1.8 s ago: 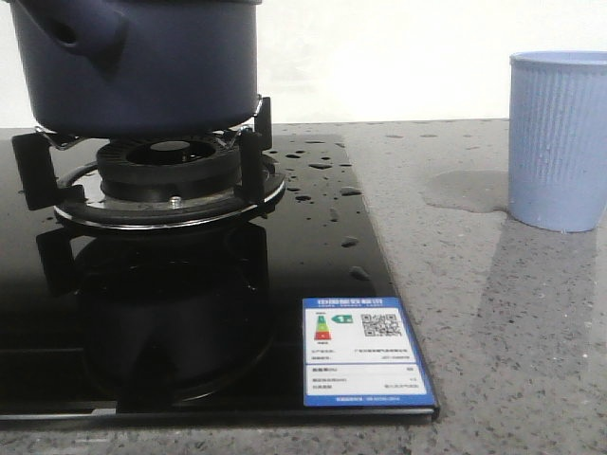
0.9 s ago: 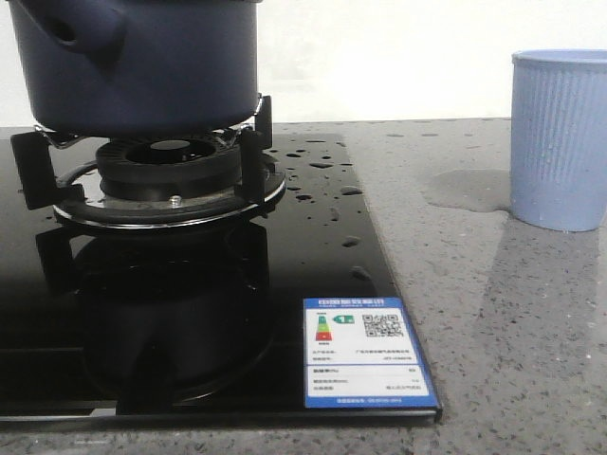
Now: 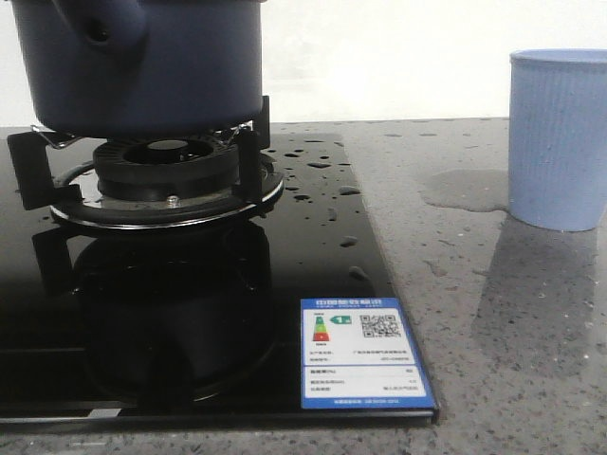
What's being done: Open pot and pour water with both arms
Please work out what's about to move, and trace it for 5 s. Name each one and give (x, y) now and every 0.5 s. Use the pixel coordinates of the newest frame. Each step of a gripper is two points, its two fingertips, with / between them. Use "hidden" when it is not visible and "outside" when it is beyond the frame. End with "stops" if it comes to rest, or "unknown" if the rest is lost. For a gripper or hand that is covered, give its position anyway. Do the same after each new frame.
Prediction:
light blue ribbed cup: (561, 138) (561, 138) (561, 138) (561, 138) (561, 138) (561, 138) (561, 138) (561, 138) (561, 136) (557, 123) (549, 91)
right gripper: outside outside outside outside outside outside outside (571, 62)/(580, 71) (527, 86)/(541, 83) (511, 80)/(532, 77) (490, 71)/(520, 64)

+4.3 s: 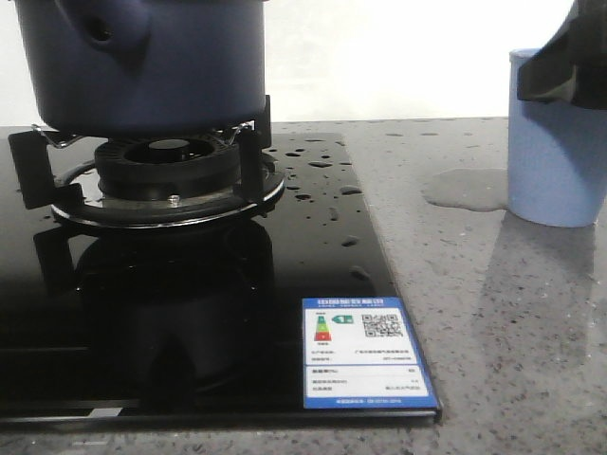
light blue ribbed cup: (560, 136) (552, 104) (544, 72) hidden hidden hidden hidden hidden hidden (548, 80) (546, 107)
right gripper: (520, 83)/(537, 82) (498, 75)/(525, 69) (477, 66)/(512, 57) outside outside outside outside outside outside (488, 77)/(520, 66) (483, 79)/(517, 74)

